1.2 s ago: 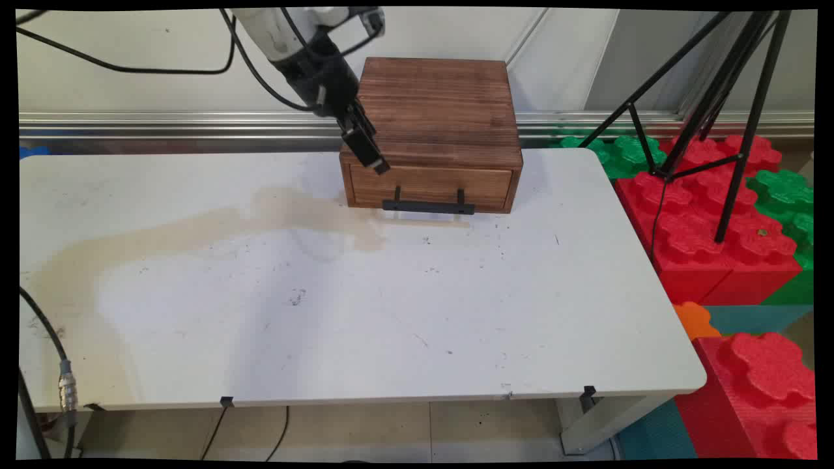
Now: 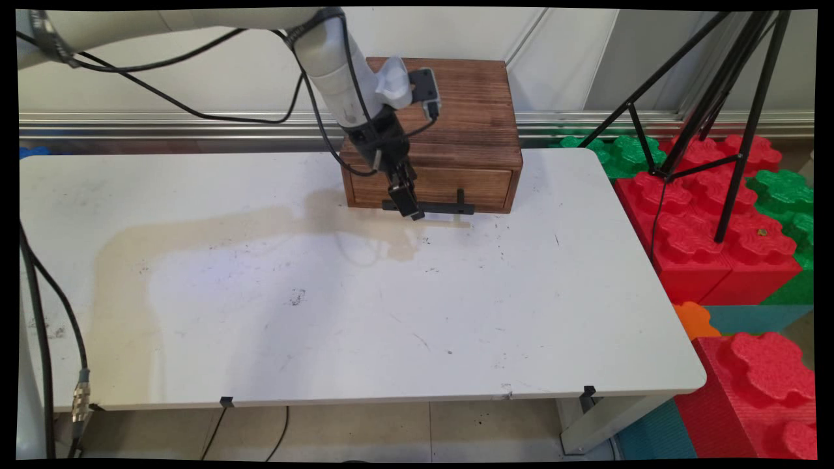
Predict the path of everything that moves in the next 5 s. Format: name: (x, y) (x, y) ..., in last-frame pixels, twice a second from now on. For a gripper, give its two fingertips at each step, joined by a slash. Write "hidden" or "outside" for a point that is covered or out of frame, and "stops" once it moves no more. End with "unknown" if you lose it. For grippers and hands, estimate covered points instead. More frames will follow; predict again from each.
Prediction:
wooden drawer with black handle: (431, 141) (431, 141) (431, 141) (431, 141) (431, 141) (431, 147) (431, 155) (431, 166) (430, 177) (430, 186) (430, 194)
black two-finger gripper: (417, 218)/(412, 180) (414, 226)/(414, 188) (411, 233)/(415, 197) (408, 238)/(414, 201) (405, 242)/(412, 206) (404, 253)/(409, 216) (404, 268)/(408, 228) (403, 285)/(407, 244) (403, 302)/(405, 261) (401, 317)/(404, 273) (401, 328)/(403, 283)

